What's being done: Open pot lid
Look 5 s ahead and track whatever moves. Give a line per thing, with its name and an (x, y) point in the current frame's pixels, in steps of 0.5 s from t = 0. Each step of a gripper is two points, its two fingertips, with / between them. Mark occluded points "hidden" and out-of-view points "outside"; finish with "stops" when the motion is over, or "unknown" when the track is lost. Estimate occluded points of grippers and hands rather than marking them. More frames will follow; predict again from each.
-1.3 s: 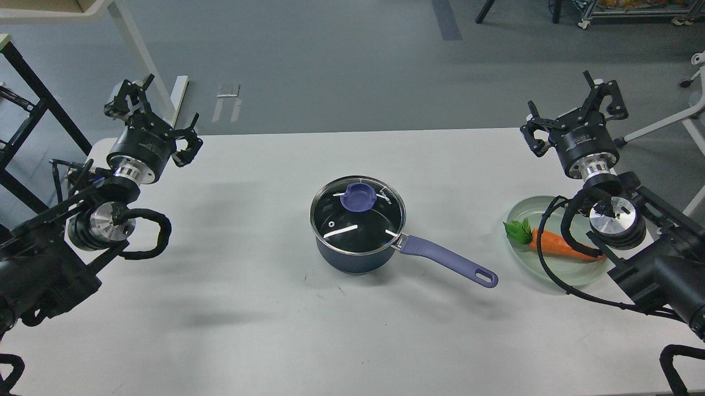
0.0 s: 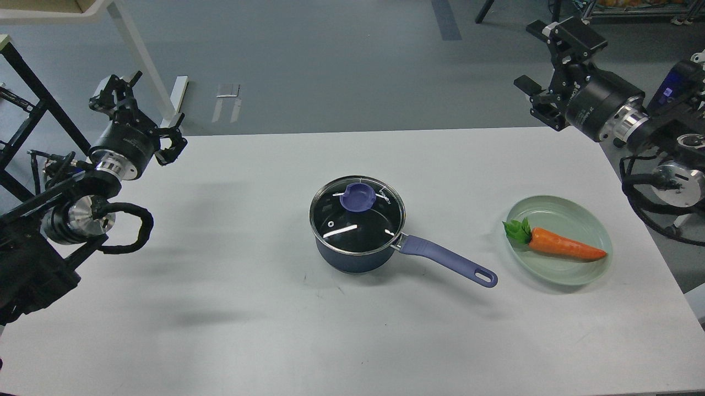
glass lid with purple knob: (357, 215) (357, 215) (357, 214) (358, 213) (358, 211) (357, 212) (357, 213) (356, 215) (355, 216) (321, 211) (257, 202)
robot's left gripper: (135, 74)/(175, 112) (139, 73)/(178, 111) (131, 70)/(172, 109) (130, 70)/(170, 109) (165, 65)/(195, 108) (282, 64)/(266, 89) (358, 190)/(332, 157) (367, 203)/(341, 168) (371, 216)/(348, 182) (364, 204)/(353, 188) (321, 166)/(309, 152)
robot's right gripper: (529, 25)/(517, 76) (412, 136)/(444, 133) (428, 247)/(451, 219) (429, 267)/(442, 248) (432, 261)/(438, 252) stops

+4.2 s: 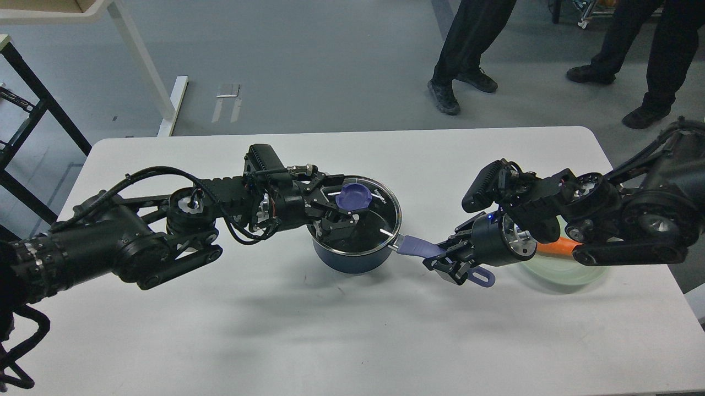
glass lid with purple knob: (355, 216) (291, 207) (227, 198) (182, 233) (185, 238) stops
robot's left gripper: (365, 208)/(348, 185) (362, 200)/(351, 185) (242, 171)/(229, 159) (188, 221)/(174, 210) (194, 230)/(170, 211) (194, 221)/(163, 199) (141, 76)/(117, 97) (104, 4)/(128, 53) (133, 20)/(168, 65) (136, 64)/(174, 102) (147, 85)/(185, 120)
robot's right gripper: (428, 264)/(434, 255) (429, 265)/(435, 256) (431, 266)/(436, 257) (432, 266)/(438, 258) (433, 267)/(438, 258) (430, 270)/(441, 253) (413, 224)/(440, 194) outside outside/(541, 16) (569, 37)/(523, 76) (557, 78)/(509, 105)

